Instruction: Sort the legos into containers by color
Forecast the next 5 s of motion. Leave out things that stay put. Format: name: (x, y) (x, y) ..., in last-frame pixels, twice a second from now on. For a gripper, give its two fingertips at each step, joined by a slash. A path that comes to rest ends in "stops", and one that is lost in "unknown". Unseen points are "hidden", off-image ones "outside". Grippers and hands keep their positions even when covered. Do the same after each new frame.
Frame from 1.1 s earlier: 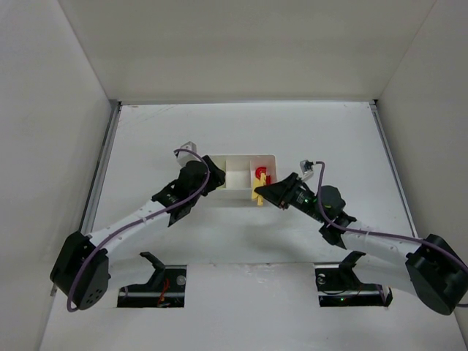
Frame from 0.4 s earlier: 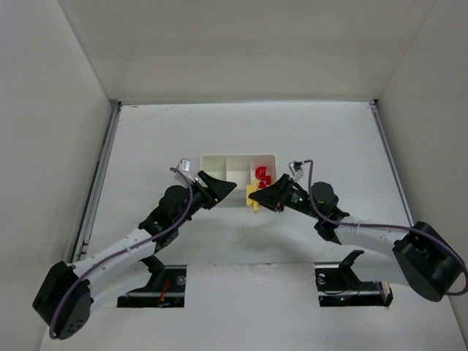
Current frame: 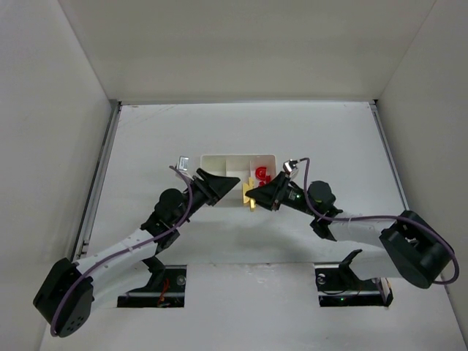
long yellow lego plate: (252, 194) (248, 195) (248, 195) (247, 195) (245, 195) (244, 193) (246, 190) (251, 179) (244, 169) (244, 169) (244, 179)
small yellow sloped lego brick: (246, 193) (242, 193) (242, 193) (241, 194) (240, 194) (239, 194) (237, 193) (231, 189) (226, 186) stops
robot's left gripper: (233, 183)/(238, 178) (236, 184)/(240, 181) (237, 189)/(242, 185) (240, 188)/(243, 186) (238, 189)/(241, 187) (237, 187)/(240, 185) (237, 185)/(239, 183) (228, 184)/(231, 181) (221, 180)/(226, 178) (219, 181)/(224, 178) (220, 176)/(225, 174)
robot's right gripper: (246, 193)/(246, 196) (242, 192)/(241, 196) (242, 192)/(241, 196) (242, 193)/(241, 197) (242, 193)/(242, 199) (241, 200)/(242, 204) (244, 200)/(244, 202) (248, 190)/(248, 192) (240, 171)/(245, 173) (240, 176)/(247, 177) (241, 169)/(252, 170)

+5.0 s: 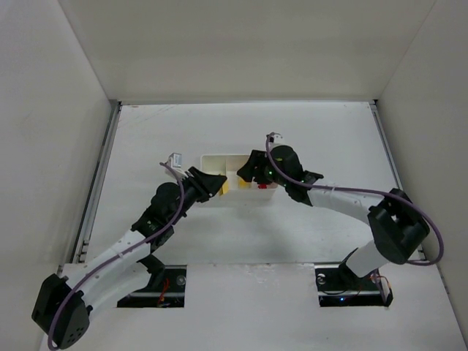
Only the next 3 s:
small yellow sloped lego brick: (223, 185) (229, 178) hidden hidden (235, 183) stops
robot's left gripper: (219, 178)/(224, 176) (235, 164)/(243, 163) (234, 168)/(243, 168) (229, 167)/(245, 168) (211, 152)/(241, 150) (160, 179)/(188, 166) (128, 210)/(149, 187)
robot's right gripper: (238, 172)/(250, 172) (278, 174)/(281, 174) (289, 184)/(297, 184) (288, 185)/(300, 186) (287, 184)/(302, 186) (285, 188)/(305, 191) (290, 189)/(311, 193)

